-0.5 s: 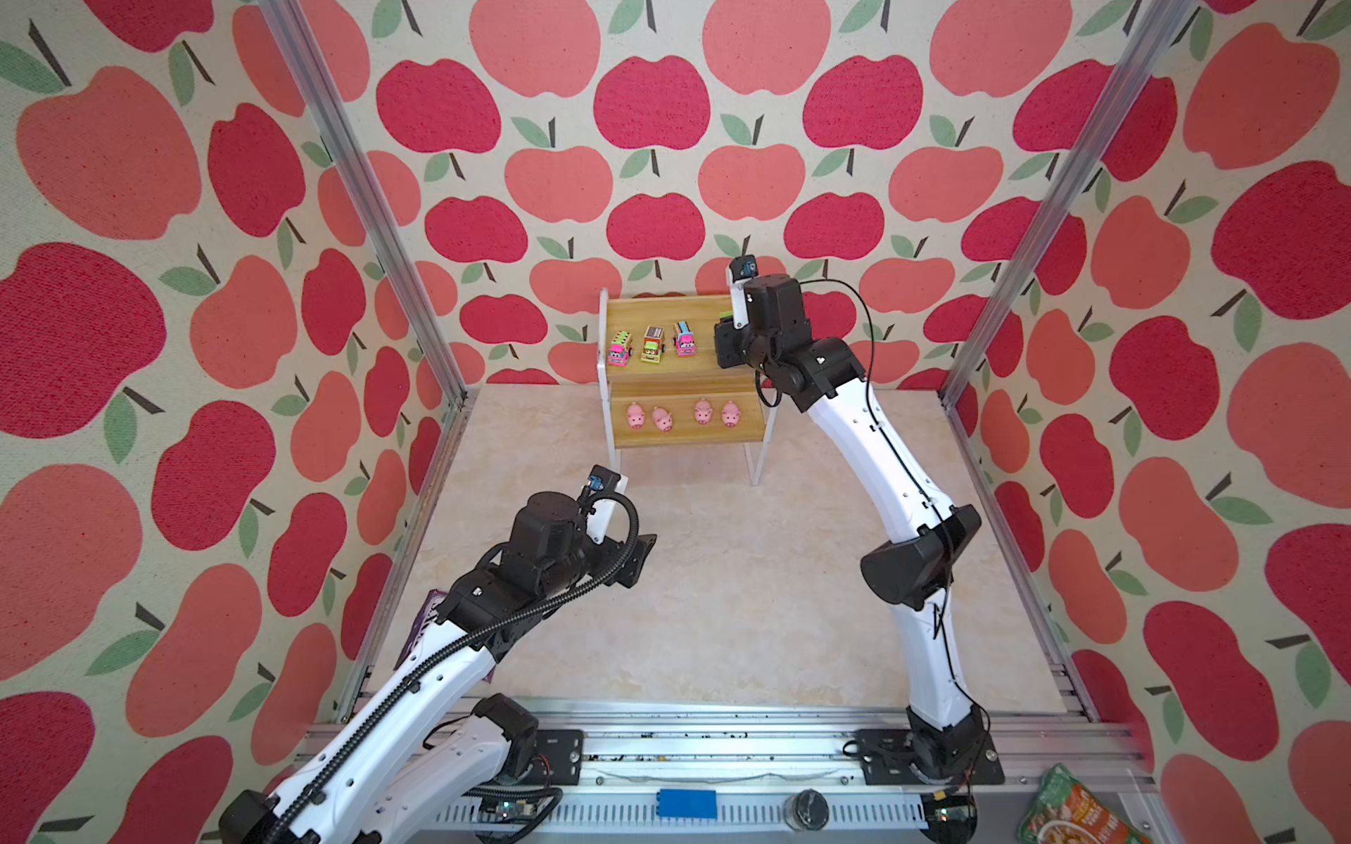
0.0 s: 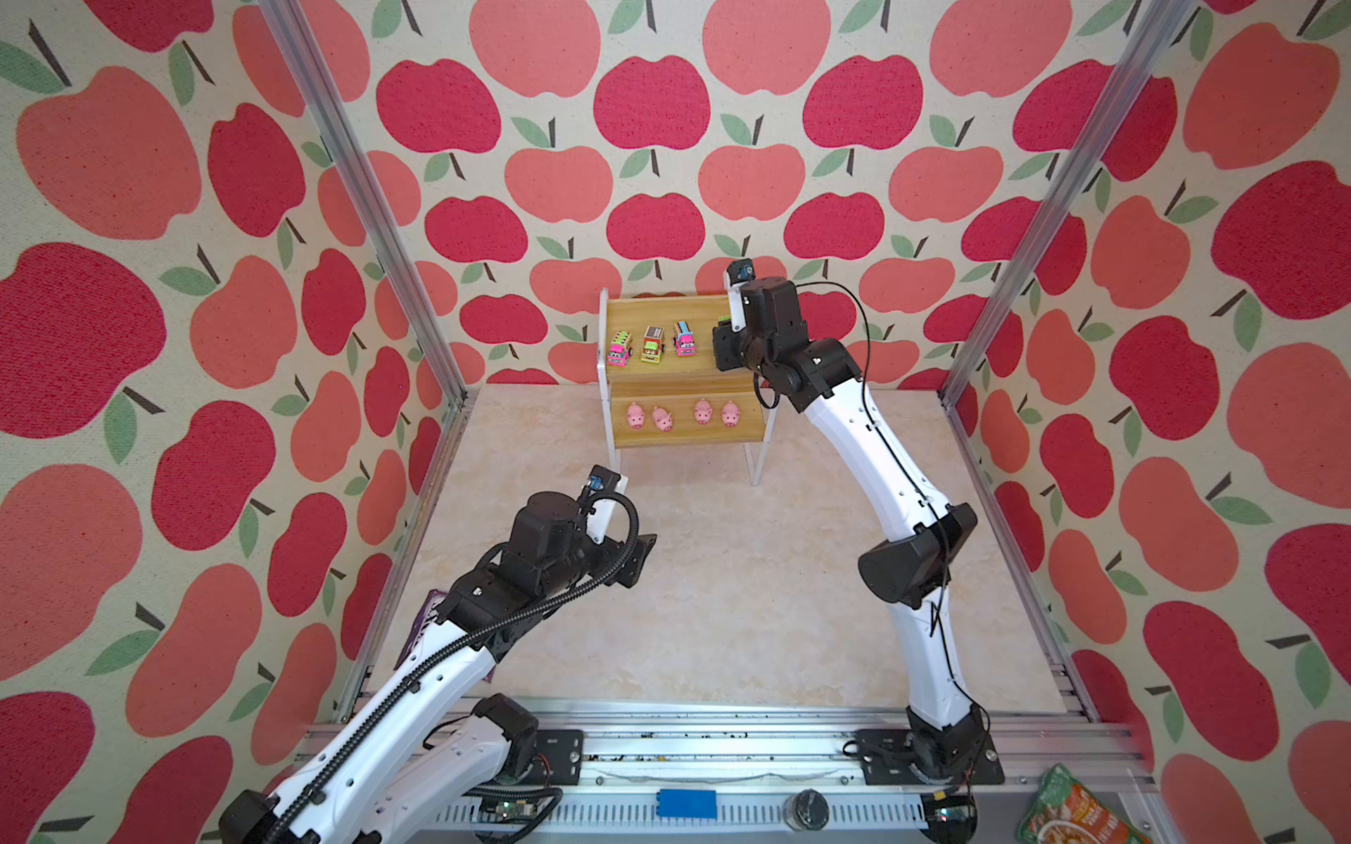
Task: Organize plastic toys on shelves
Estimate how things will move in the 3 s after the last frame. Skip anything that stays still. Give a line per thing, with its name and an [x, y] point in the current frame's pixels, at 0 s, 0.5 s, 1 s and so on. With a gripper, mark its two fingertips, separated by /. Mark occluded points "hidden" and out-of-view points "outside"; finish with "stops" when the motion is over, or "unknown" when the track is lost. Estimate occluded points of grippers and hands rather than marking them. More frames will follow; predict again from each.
robot's left gripper: [604, 511]/[655, 538] [604, 511]/[654, 538] [562, 499]/[618, 514] [483, 494]/[541, 481] [501, 519]/[550, 508] [497, 523]/[546, 514] [488, 516]/[539, 506]
robot's right gripper: [720, 330]/[735, 327] [707, 320]/[742, 312] [750, 303]/[811, 284] [845, 445]/[902, 436] [856, 488]/[909, 482] [864, 511]/[916, 509] [861, 502]/[912, 499]

